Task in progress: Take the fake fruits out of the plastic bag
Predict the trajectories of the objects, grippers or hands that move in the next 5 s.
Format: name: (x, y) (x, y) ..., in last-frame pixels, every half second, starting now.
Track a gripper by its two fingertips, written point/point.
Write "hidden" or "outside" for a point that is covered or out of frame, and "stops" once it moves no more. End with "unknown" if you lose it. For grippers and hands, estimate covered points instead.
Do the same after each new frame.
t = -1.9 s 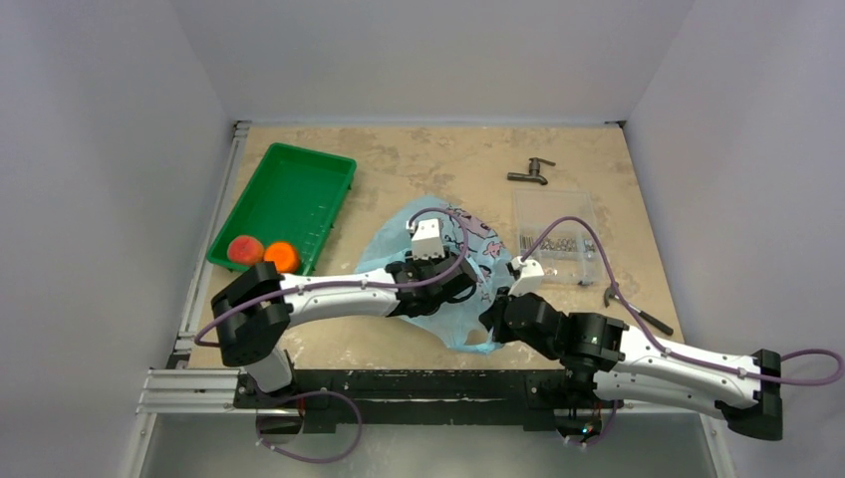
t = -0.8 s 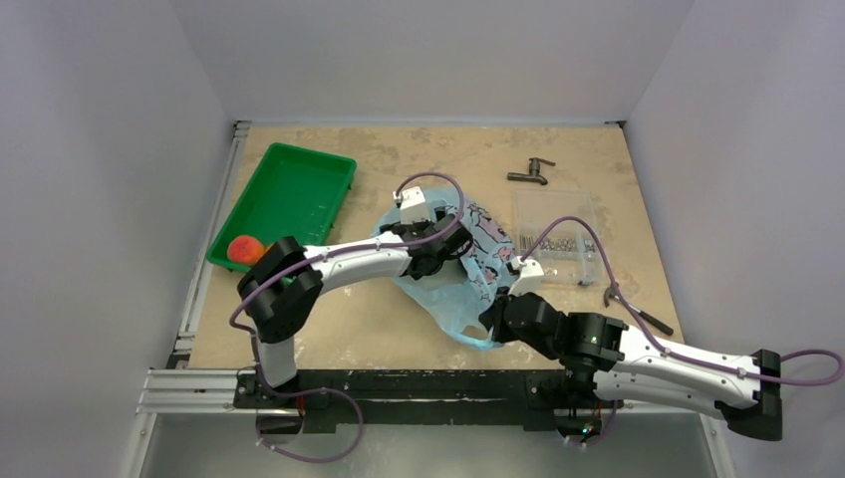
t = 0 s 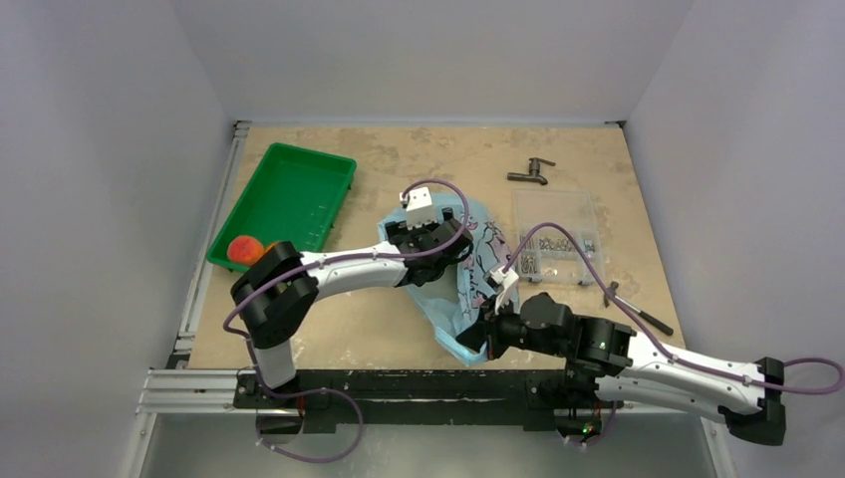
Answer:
robot's left gripper: (406, 242)/(444, 232) (405, 259)/(443, 255) (432, 281)/(462, 285) (429, 290)/(463, 295) (418, 297)/(451, 299) (452, 266)/(475, 265) (441, 258)/(474, 251) (424, 256)/(460, 245) (433, 241)/(452, 233) (404, 252)/(409, 251) (409, 274)/(420, 273)
robot's right gripper: (456, 339)/(458, 337) (484, 330)/(487, 329) (481, 320)/(515, 317) (460, 282)/(503, 272) (476, 266)/(481, 264) (480, 260)/(483, 259) (476, 262)/(478, 261) (471, 263)/(473, 262) (473, 265)/(475, 264) (465, 291)/(467, 290) (460, 283)/(462, 282)

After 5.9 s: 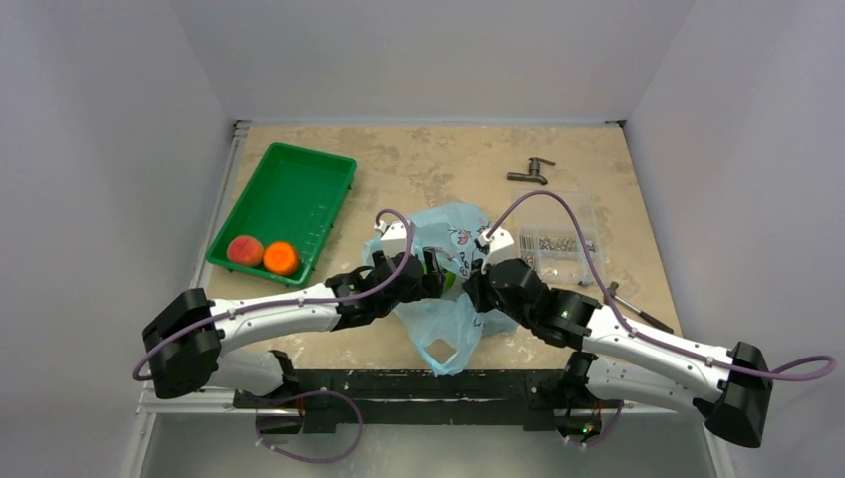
light blue plastic bag: (442, 281) (442, 282) (442, 283) (444, 283) (446, 286) (445, 286) (441, 285) (440, 286) (442, 289) (441, 286) (421, 276)
green fake fruit: (444, 277) (442, 275) hidden hidden hidden (403, 263) (334, 237) (300, 221) (300, 229) (302, 233) (306, 235)
robot's left gripper: (411, 277)/(443, 276) (407, 284)/(444, 281) (422, 272)/(460, 268) (423, 272)/(452, 269) (422, 276)/(450, 275) (403, 284)/(428, 288) (306, 235)/(339, 235) (282, 219)/(313, 218) (286, 229)/(315, 229) (284, 233)/(320, 232) (286, 230)/(325, 225)
robot's right gripper: (464, 284)/(466, 283) (465, 285)/(467, 284) (466, 285)/(467, 284) (465, 288)/(467, 288) (468, 287)/(470, 286) (469, 286)/(471, 285) (473, 282)/(475, 281) (473, 282)/(475, 281) (471, 286)/(473, 285) (472, 285)/(474, 285) (448, 253)/(450, 252)

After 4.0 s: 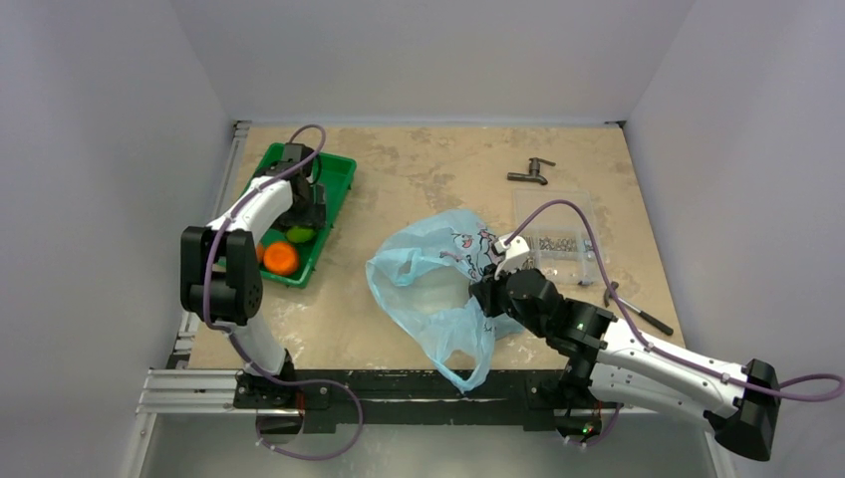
light blue plastic bag: (442, 289) (440, 286) (418, 276) (394, 280) (413, 300) (416, 302) (415, 303) (408, 295) (402, 289) stops
robot's left gripper: (286, 230)/(315, 229) (283, 233)/(321, 232) (288, 230)/(327, 224) (342, 289)/(365, 279) (389, 326)/(412, 328) (418, 311)/(442, 319) (414, 294)/(432, 294) (401, 287)/(427, 280) (402, 298)/(426, 289) (405, 306)/(427, 287) (411, 299)/(431, 271)
robot's right gripper: (471, 286)/(473, 285) (472, 285)/(474, 285) (444, 250)/(446, 248) (422, 270)/(424, 268) (436, 294)/(462, 272) (455, 283)/(461, 279) (447, 278)/(449, 276) (436, 277)/(438, 276) (432, 296)/(462, 272) (446, 286)/(448, 285) (447, 287)/(449, 286)

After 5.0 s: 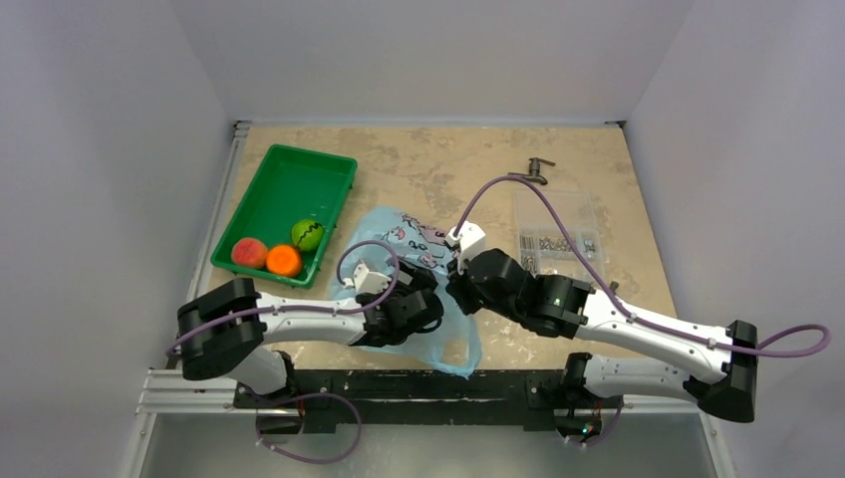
light blue plastic bag: (404, 288) (409, 289) (409, 293) (411, 306) (418, 306) (411, 301) (416, 297) (420, 290) stops
dark red fake fruit: hidden hidden hidden hidden hidden (418, 303) (408, 296) (369, 251) (321, 202) hidden (282, 228)
robot's left gripper: (412, 299)/(432, 270) (428, 286)/(447, 258) (401, 298)/(419, 267) (414, 325)/(435, 294) (444, 310)/(454, 292) (402, 306)/(413, 290) (397, 296)/(413, 287) (358, 228)/(380, 224) (276, 183)/(300, 179) (267, 193)/(288, 195) (270, 210)/(290, 216)
robot's right gripper: (447, 287)/(449, 286) (463, 281)/(465, 279) (425, 305)/(426, 303) (428, 315)/(429, 313) (439, 317)/(440, 315) (447, 306)/(449, 304) (454, 305)/(456, 303) (465, 297)/(467, 296) stops

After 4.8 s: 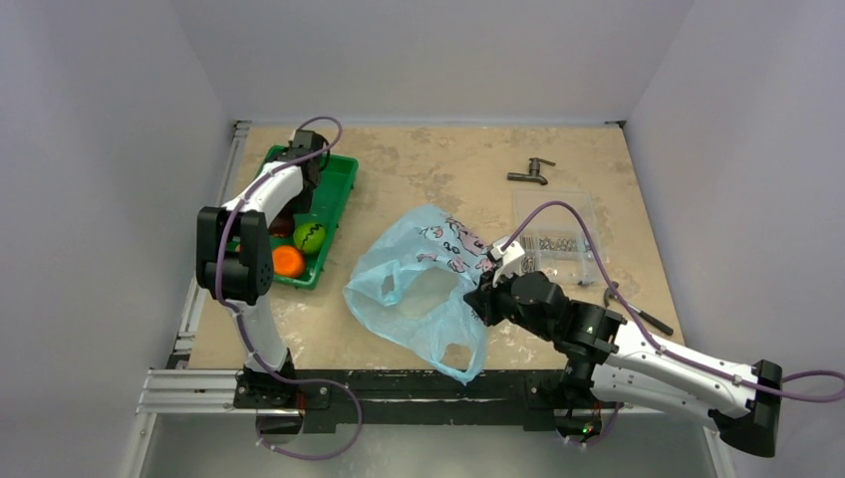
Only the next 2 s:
robot's left gripper: (269, 206)/(289, 211) (274, 219)/(294, 225) (270, 219)/(306, 231) (269, 198)/(309, 205) (296, 215)/(335, 211)
robot's right gripper: (464, 296)/(466, 295) (465, 296)/(467, 295) (465, 296)/(467, 295) (463, 298)/(474, 292) (465, 271)/(507, 258)

